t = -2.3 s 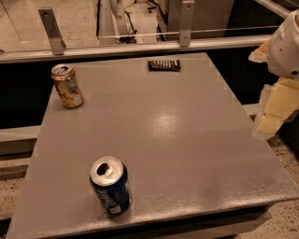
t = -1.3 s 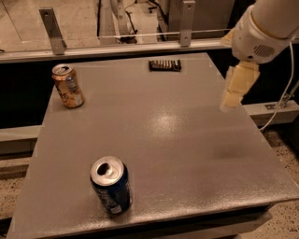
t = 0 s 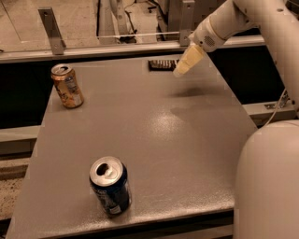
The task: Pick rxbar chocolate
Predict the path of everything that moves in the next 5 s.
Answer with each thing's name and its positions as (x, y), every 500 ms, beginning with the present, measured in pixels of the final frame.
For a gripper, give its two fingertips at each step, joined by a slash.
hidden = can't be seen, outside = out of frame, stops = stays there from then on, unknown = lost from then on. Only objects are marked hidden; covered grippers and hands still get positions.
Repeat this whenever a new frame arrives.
black rxbar chocolate bar: (164, 65) (164, 65) (164, 65) (164, 65) (164, 65) (162, 66) (162, 66) (160, 66) (162, 69) (165, 72) (165, 72)
robot gripper: (176, 75)/(189, 37) (170, 73)/(188, 40) (165, 73)/(188, 44) (162, 75)/(186, 47) (159, 74)/(180, 53) (163, 69)/(172, 59) (164, 67)/(169, 61) (166, 61)/(167, 55) (167, 57)/(167, 53) stops

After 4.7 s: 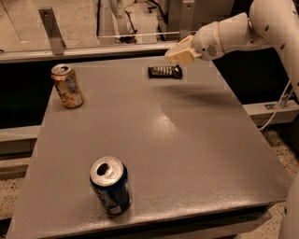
black rxbar chocolate bar: (165, 72) (165, 72) (165, 72) (165, 72) (165, 72) (165, 72) (165, 72) (165, 72) (166, 72) (161, 65) (155, 60)
robot gripper: (167, 58)/(167, 53) (167, 60)/(168, 55) (161, 70)/(169, 51) (161, 78)/(179, 46) (162, 78)/(184, 46) (162, 79)/(184, 50) (163, 81)/(181, 56) (164, 76)/(173, 62) (164, 74)/(170, 63) (160, 68)/(165, 56) (156, 64)/(160, 50)

